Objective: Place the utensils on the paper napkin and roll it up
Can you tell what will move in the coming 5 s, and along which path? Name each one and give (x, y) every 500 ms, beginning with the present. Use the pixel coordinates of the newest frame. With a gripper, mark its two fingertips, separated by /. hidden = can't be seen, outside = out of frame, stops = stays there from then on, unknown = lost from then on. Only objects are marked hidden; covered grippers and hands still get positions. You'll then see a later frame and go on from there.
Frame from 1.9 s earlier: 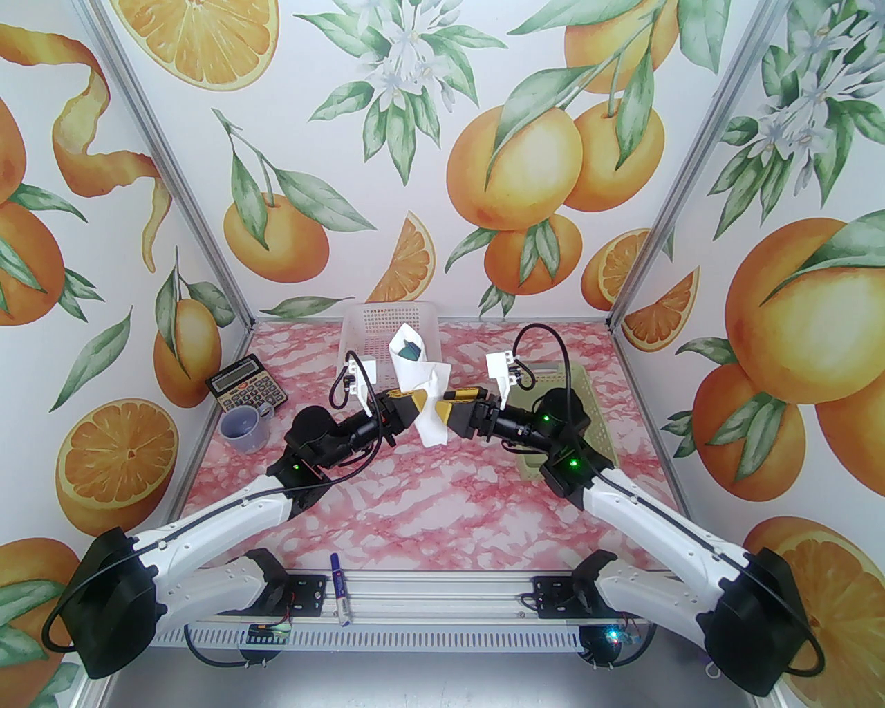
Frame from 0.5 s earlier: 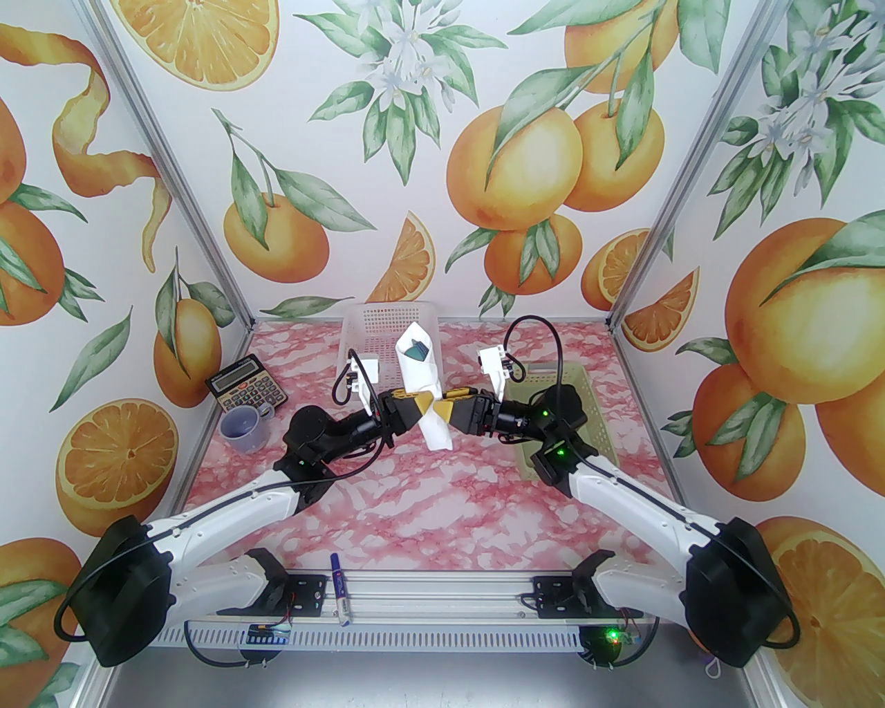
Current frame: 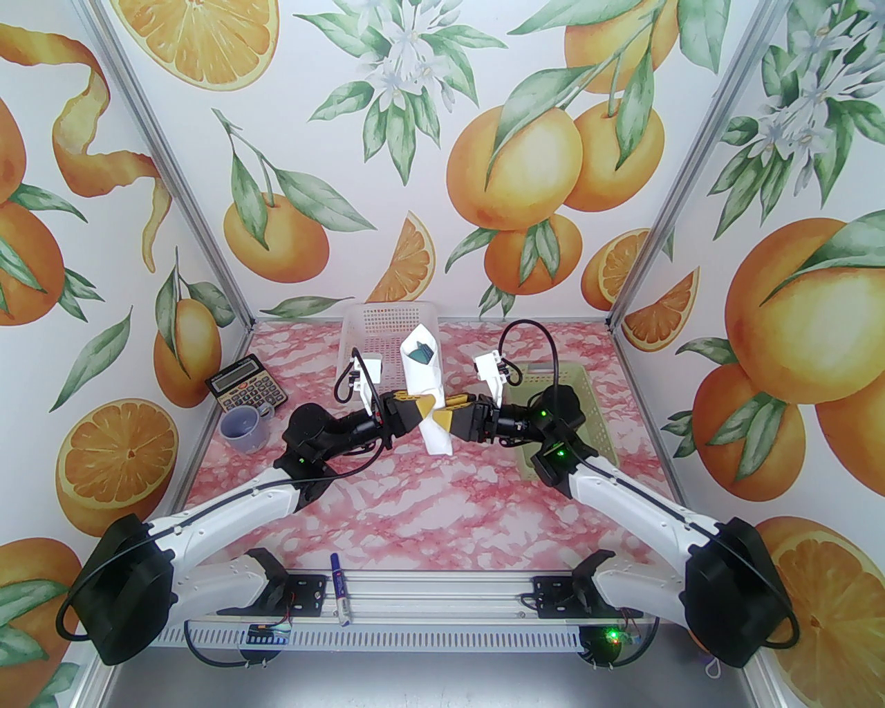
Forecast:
left gripper: (434, 400)/(431, 397) (437, 398)/(434, 395) (434, 401)/(427, 390) (422, 400)/(416, 383) (420, 403)/(414, 389) (431, 409)/(427, 404) (431, 407)/(427, 403) (430, 402)/(425, 400) stops
right gripper: (431, 415)/(440, 401) (431, 419)/(441, 408) (433, 419)/(440, 412) (431, 420)/(436, 415) (422, 424)/(428, 418) (414, 429)/(420, 421) (417, 425)/(426, 414) (426, 423)/(436, 408) (441, 426)/(449, 409) (448, 427)/(456, 409) (432, 422)/(440, 407)

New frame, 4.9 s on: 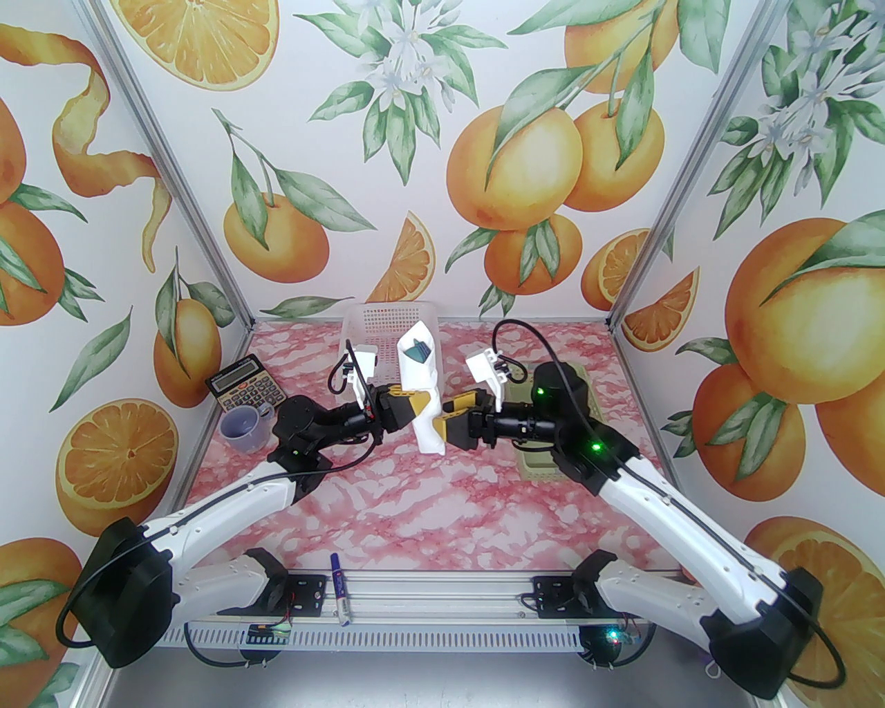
white paper napkin: (422, 384) (422, 388) (422, 391) (418, 395) (415, 400) (416, 403) (420, 402) (422, 399) (422, 399) (422, 400) (415, 395)
teal utensils: (423, 391) (423, 394) (423, 397) (419, 401) (418, 406) (418, 409) (422, 407) (423, 404) (423, 405) (423, 405) (418, 401)
right gripper: (433, 422)/(441, 407) (427, 422)/(435, 411) (421, 423)/(429, 416) (414, 426)/(422, 421) (412, 429)/(419, 425) (413, 432)/(420, 427) (417, 430)/(423, 425) (418, 428)/(423, 424) (418, 428)/(423, 424) (418, 430)/(424, 425) (421, 439)/(431, 425)

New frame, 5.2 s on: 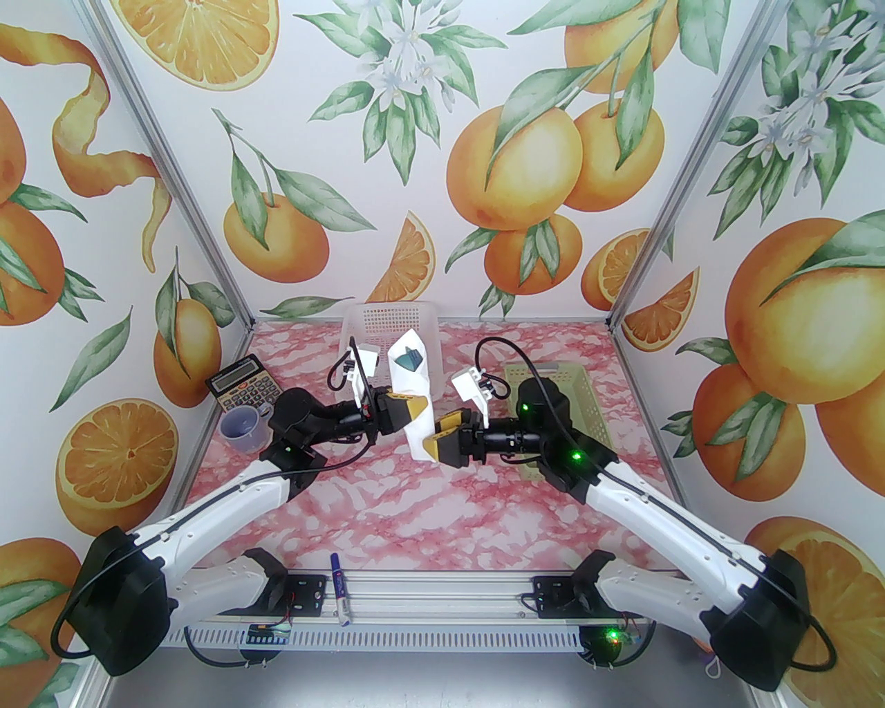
white paper napkin: (412, 393) (408, 382) (404, 372) (397, 350) (390, 328) (386, 325) (385, 334) (386, 343) (392, 355) (395, 361) (398, 364)
teal utensils: (415, 398) (410, 388) (405, 378) (398, 355) (390, 333) hidden hidden hidden hidden hidden hidden
left gripper: (427, 401)/(423, 398) (422, 390)/(418, 389) (418, 379)/(413, 379) (410, 356)/(406, 356) (401, 333)/(399, 333) (398, 326)/(395, 326) (397, 329)/(394, 330) (397, 334)/(394, 336) (400, 347)/(395, 350) (402, 355)/(395, 358) (403, 360)/(394, 363)
right gripper: (423, 444)/(434, 425) (449, 447)/(465, 426) (474, 449)/(495, 427) (475, 451)/(497, 435) (477, 453)/(500, 442) stops

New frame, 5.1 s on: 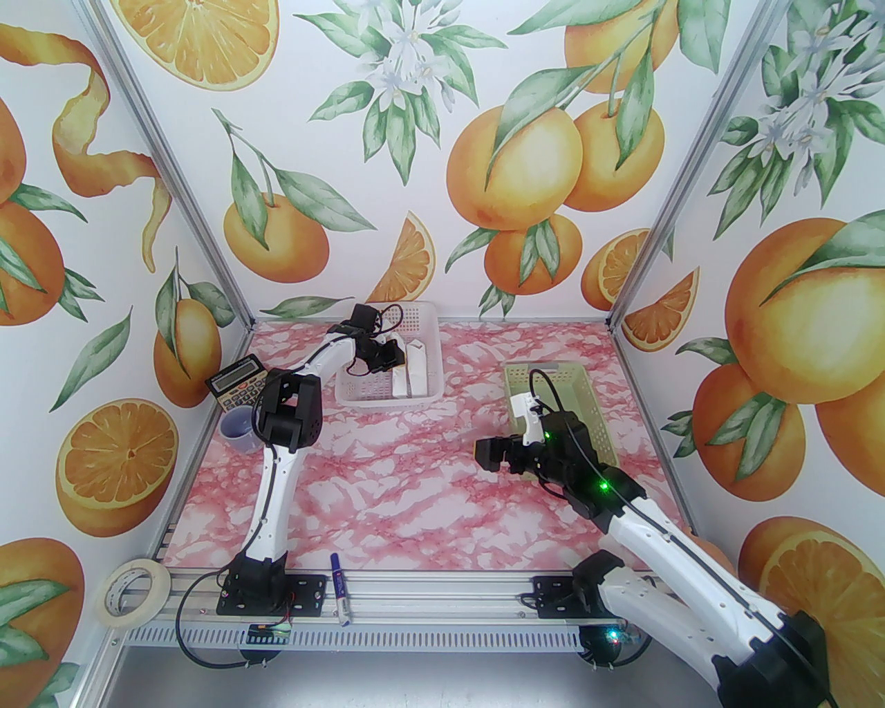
left gripper: (404, 361)/(394, 364) (404, 361)/(394, 364) (407, 362)/(394, 368) (408, 364)/(391, 372) (408, 364)/(389, 373) (405, 364)/(385, 373) (402, 364)/(379, 373) stops

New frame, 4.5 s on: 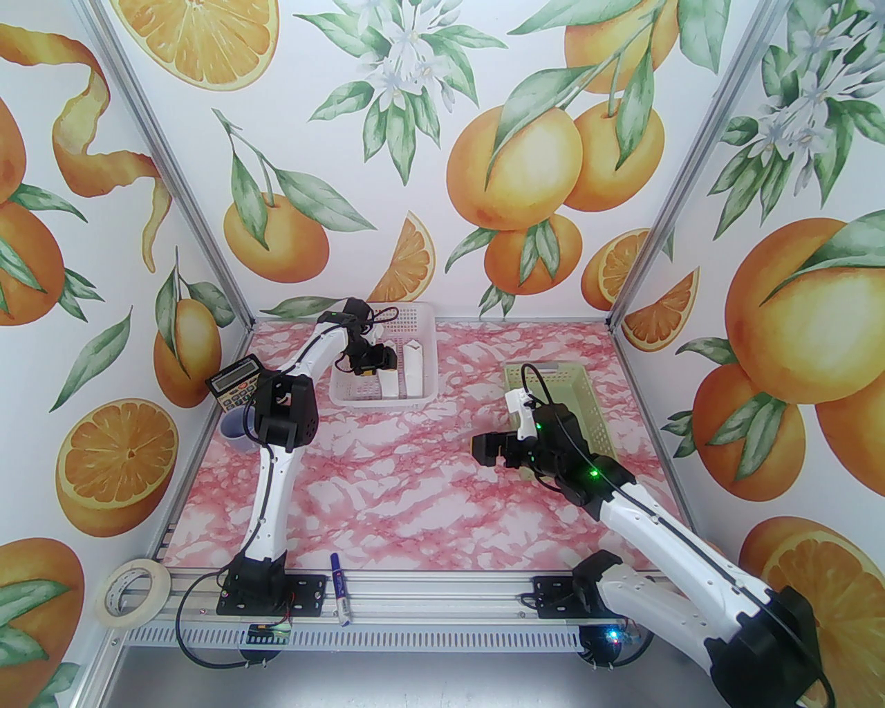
left gripper: (394, 365)/(369, 373) (398, 364)/(373, 373) (401, 364)/(376, 372) (400, 363)/(374, 372) (394, 346)/(369, 353) (376, 347)/(351, 352) (349, 373)/(320, 374) (321, 405)/(286, 405) (300, 408)/(255, 408) (298, 406)/(251, 405) (297, 404)/(248, 402)
right gripper: (473, 447)/(498, 441) (473, 446)/(498, 441) (473, 445)/(498, 440) (475, 443)/(500, 438) (479, 436)/(507, 432) (486, 431)/(516, 429) (499, 425)/(530, 426) (519, 415)/(550, 421) (554, 408)/(588, 419) (547, 406)/(588, 413) (540, 403)/(588, 406)

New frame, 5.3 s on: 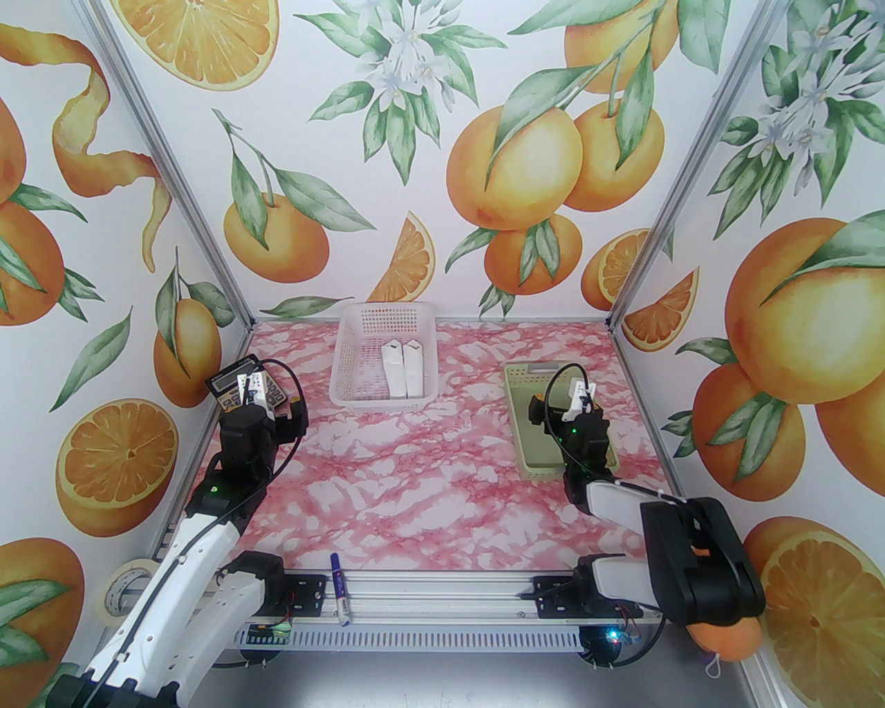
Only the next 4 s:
left gripper: (296, 404)/(246, 401) (298, 405)/(247, 402) (303, 410)/(253, 407) (312, 412)/(261, 408) (322, 407)/(270, 404) (327, 402)/(276, 398) (331, 404)/(279, 400) (327, 400)/(276, 397) (324, 396)/(274, 394)

